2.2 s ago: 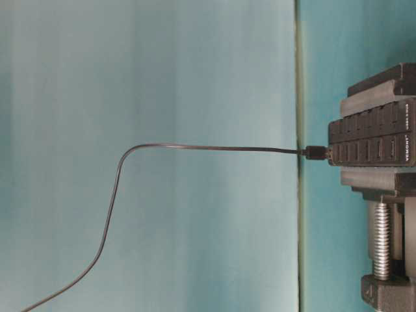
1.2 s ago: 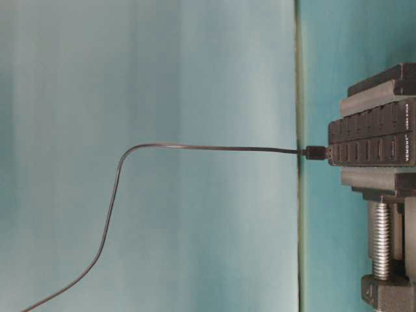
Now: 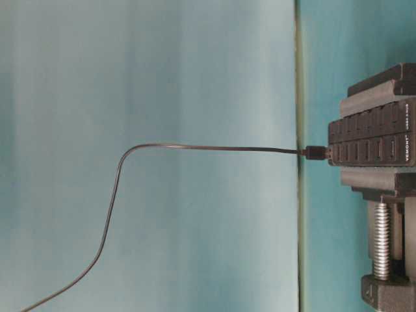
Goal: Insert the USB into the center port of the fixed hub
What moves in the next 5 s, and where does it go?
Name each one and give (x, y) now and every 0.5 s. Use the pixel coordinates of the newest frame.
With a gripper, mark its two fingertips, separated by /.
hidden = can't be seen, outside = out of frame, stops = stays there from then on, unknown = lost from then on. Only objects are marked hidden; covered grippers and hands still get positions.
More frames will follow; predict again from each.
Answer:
robot's right gripper: outside outside (237, 26)/(237, 26) (271, 70)/(271, 70) (278, 108)/(278, 108) (283, 121)/(283, 121) (295, 143)/(271, 136) (303, 152)/(281, 144) (319, 166)/(295, 156) (320, 165)/(299, 156) (319, 164)/(301, 157)

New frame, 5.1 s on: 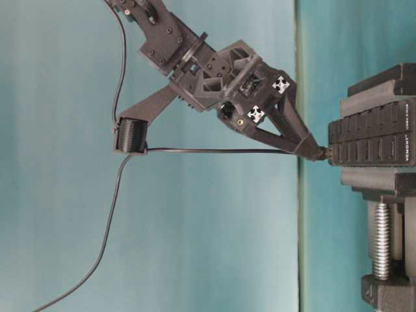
black USB plug with cable: (318, 153) (315, 156) (310, 157) (306, 159) (300, 160) (287, 160) (283, 159) (284, 159) (287, 158) (294, 155) (314, 152)
robot's right gripper: (318, 165)/(300, 157) (311, 165)/(305, 162) (306, 167)/(303, 166) (305, 167)/(302, 166) (292, 169)/(289, 168) (274, 171)/(272, 169) (273, 168)/(271, 166) (274, 168)/(272, 167) (277, 168)/(275, 166) (285, 164)/(283, 163) (305, 162)/(303, 161)

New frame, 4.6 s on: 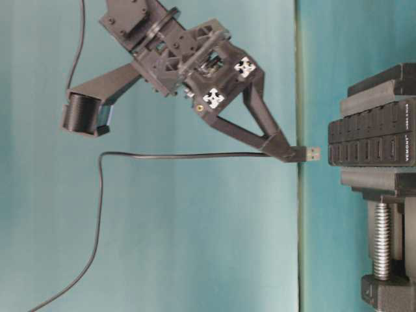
black USB plug with cable: (298, 154) (316, 151) (325, 150) (329, 151) (332, 151) (335, 153) (336, 155) (337, 155) (339, 153) (342, 152) (344, 151)
robot's right gripper: (287, 164)/(285, 163) (307, 162)/(304, 161) (315, 161)/(312, 160) (317, 164)/(314, 163) (321, 162)/(318, 161) (327, 161)/(325, 160) (331, 165)/(329, 163) (337, 160)/(334, 159) (340, 156)/(337, 155) (345, 154)/(342, 153) (349, 149)/(346, 148)

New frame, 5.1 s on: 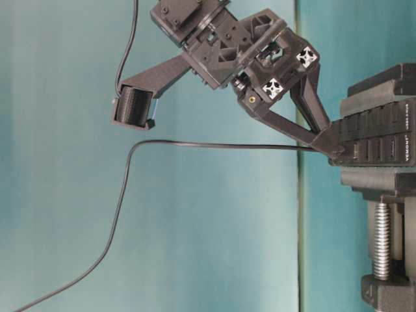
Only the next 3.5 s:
robot's right gripper: (349, 149)/(346, 149) (358, 149)/(354, 149) (360, 147)/(357, 146) (360, 150)/(356, 149) (357, 154)/(353, 153) (376, 160)/(349, 152) (351, 161)/(327, 152) (339, 159)/(316, 151)

